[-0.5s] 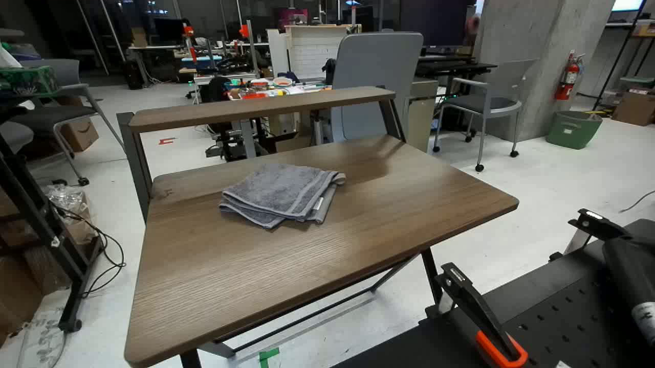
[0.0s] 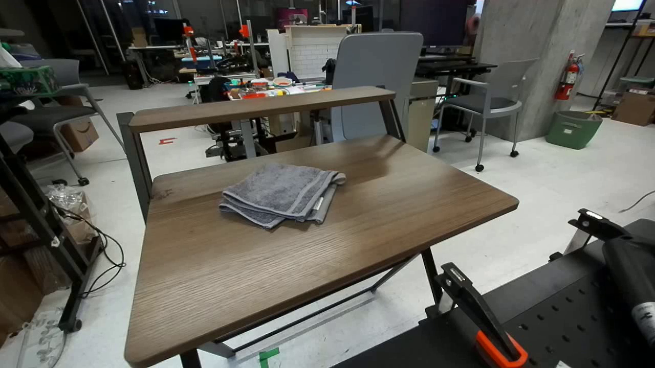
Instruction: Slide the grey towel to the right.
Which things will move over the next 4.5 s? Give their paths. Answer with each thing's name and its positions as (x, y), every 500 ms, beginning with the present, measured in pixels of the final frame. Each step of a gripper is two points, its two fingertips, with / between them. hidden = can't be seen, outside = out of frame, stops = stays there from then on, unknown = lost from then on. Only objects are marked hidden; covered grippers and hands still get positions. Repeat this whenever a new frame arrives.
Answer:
grey towel: (281, 194) (281, 194) (281, 194) (281, 194) (281, 194) (292, 190) (303, 186) (323, 180) (361, 170) (400, 160)
gripper: outside outside (401, 68)/(338, 60) (345, 152)/(292, 155) (309, 168)/(259, 171) (299, 182)/(252, 185) (306, 192)/(262, 196) (345, 177)/(305, 180) (403, 162)/(367, 163) (404, 143)/(368, 142)

